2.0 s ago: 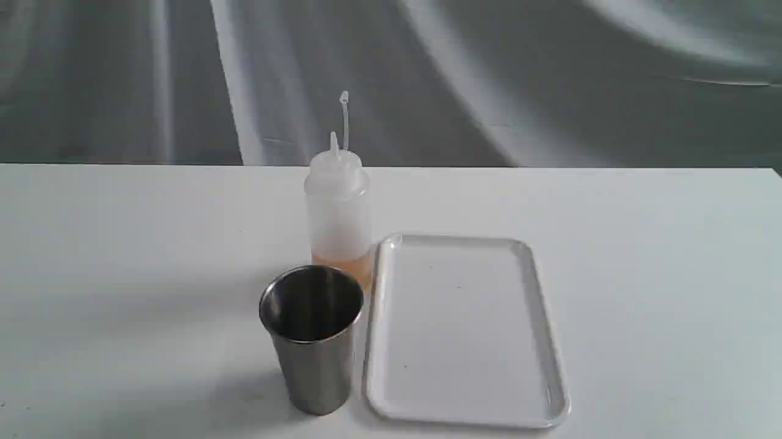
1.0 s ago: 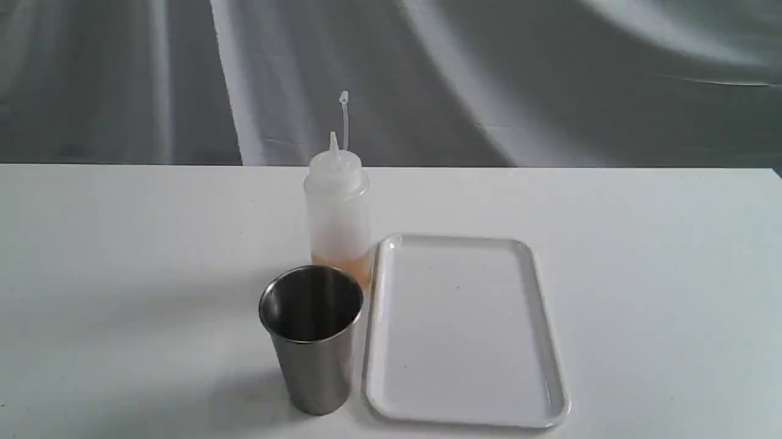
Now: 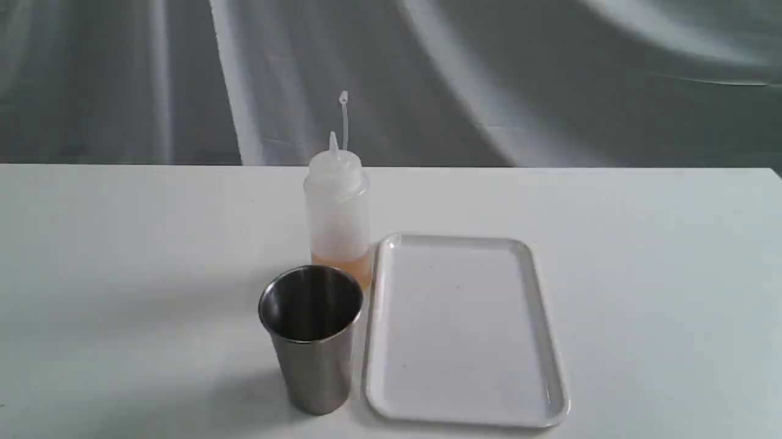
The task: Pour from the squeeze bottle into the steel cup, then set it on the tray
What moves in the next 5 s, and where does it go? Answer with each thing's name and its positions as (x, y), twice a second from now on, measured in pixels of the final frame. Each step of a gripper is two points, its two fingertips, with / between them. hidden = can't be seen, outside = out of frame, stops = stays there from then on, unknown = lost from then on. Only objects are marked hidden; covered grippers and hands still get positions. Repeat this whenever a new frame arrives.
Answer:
robot's right gripper: outside outside outside outside outside (621, 49)/(621, 49) (543, 89)/(543, 89) (504, 159)/(504, 159) (446, 171)/(446, 171) (419, 203)/(423, 191) (399, 220)/(420, 173)

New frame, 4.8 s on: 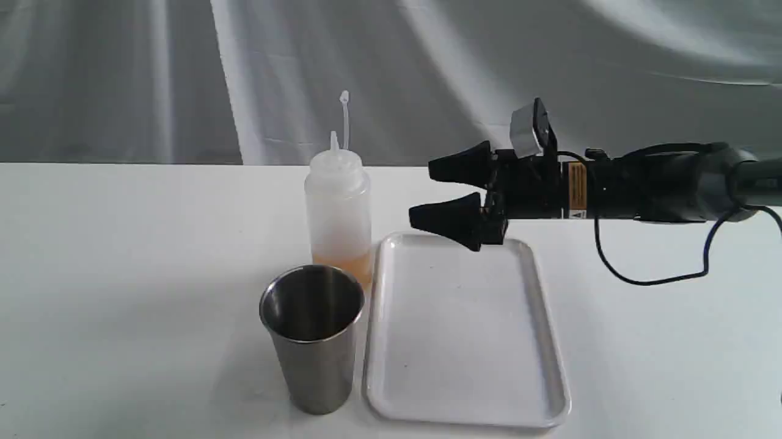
translucent squeeze bottle with amber liquid: (338, 221) (338, 221) (338, 221) (338, 221) (338, 221) (337, 221) (340, 221) (351, 213) (371, 196) (401, 179) (439, 195)
robot's right gripper: (410, 216)/(429, 170) (378, 235)/(401, 187) (352, 269)/(379, 218) (321, 271)/(348, 217) (303, 274)/(331, 219) (298, 265)/(323, 221) (300, 258)/(321, 225) (324, 263)/(338, 227) (325, 235)/(337, 198) (364, 217)/(378, 180) (434, 220)/(462, 182)

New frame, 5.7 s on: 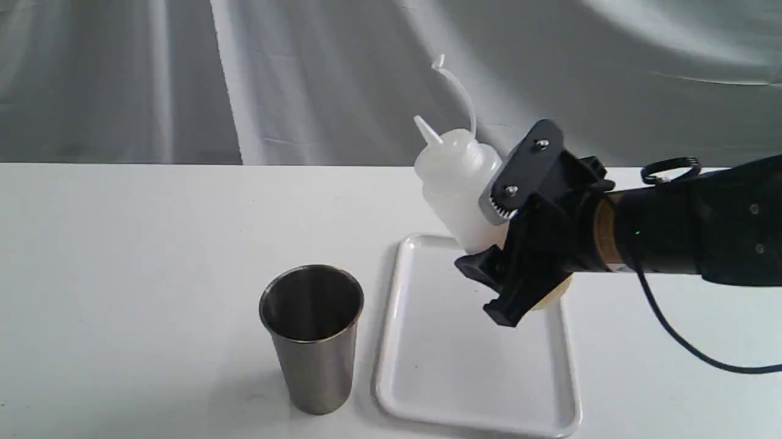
translucent squeeze bottle with amber liquid: (491, 217) (481, 227) (471, 235) (464, 249) (459, 243) (464, 240) (470, 226) (464, 211) (462, 214) (461, 213) (458, 207)
robot's right gripper: (461, 263)/(496, 210) (469, 274)/(500, 213) (479, 265)/(501, 198) (472, 281)/(484, 212) (468, 277)/(482, 207) (473, 272)/(486, 203) (491, 253)/(488, 183) (487, 227)/(469, 160) (490, 227)/(459, 166) (489, 227)/(458, 166) (486, 218)/(454, 157)

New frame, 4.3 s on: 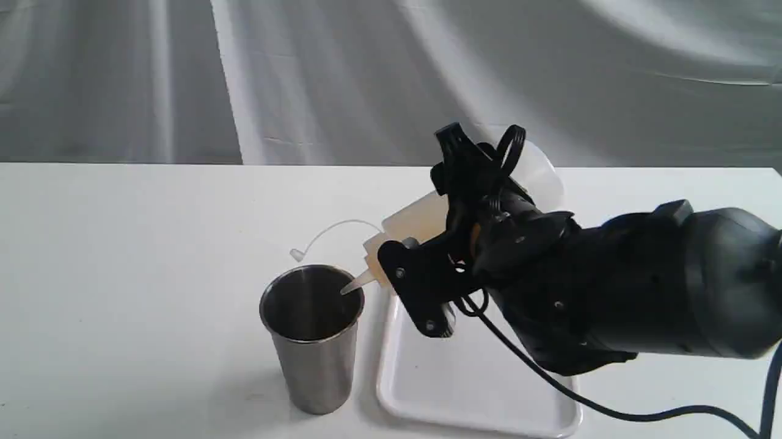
translucent squeeze bottle with amber liquid: (463, 216) (459, 209) (457, 207) (455, 210) (458, 232) (475, 226) (512, 188) (534, 149) (544, 145) (579, 156) (546, 183)
robot's right gripper: (490, 228)/(458, 166) (486, 218)/(455, 157) (486, 218)/(455, 157) (478, 224)/(457, 158) (476, 265)/(475, 197) (474, 264)/(499, 200) (489, 220)/(543, 176) (466, 191)/(517, 147) (507, 166)/(572, 131) (518, 181)/(583, 158) (489, 203)/(549, 188)

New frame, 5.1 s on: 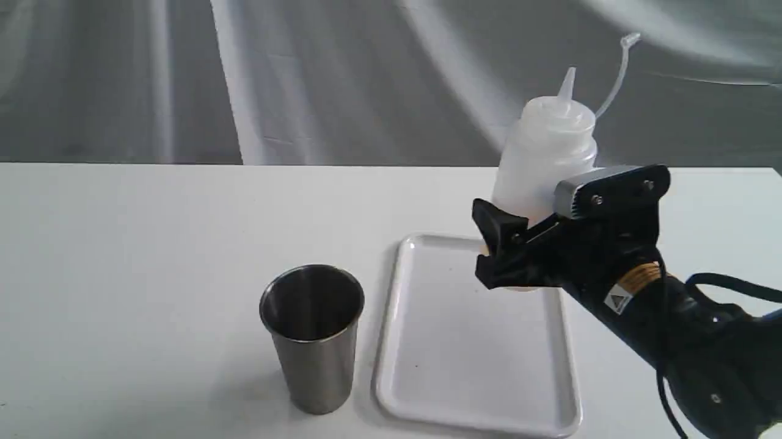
translucent squeeze bottle with amber liquid: (539, 189) (475, 218) (469, 255) (469, 262) stops
robot's right gripper: (476, 208)/(534, 193) (428, 235)/(481, 217) (426, 267)/(476, 249) (426, 271)/(476, 253) (426, 274)/(476, 256) (426, 274)/(476, 256) (412, 278)/(488, 250) (417, 284)/(495, 252) (440, 299)/(523, 258) (481, 297)/(555, 257) (526, 281)/(527, 281)

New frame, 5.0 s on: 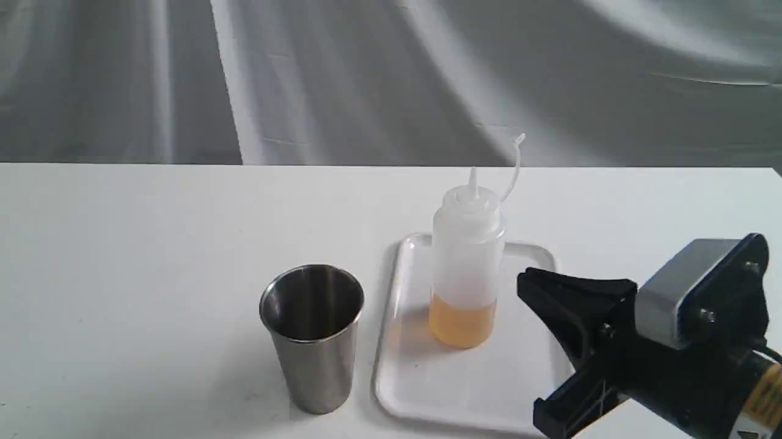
robot's right gripper: (526, 281)/(527, 281) (588, 237)/(588, 237) (656, 294)/(656, 294) (671, 355)/(671, 355) (714, 352)/(714, 352) outside outside outside outside outside outside

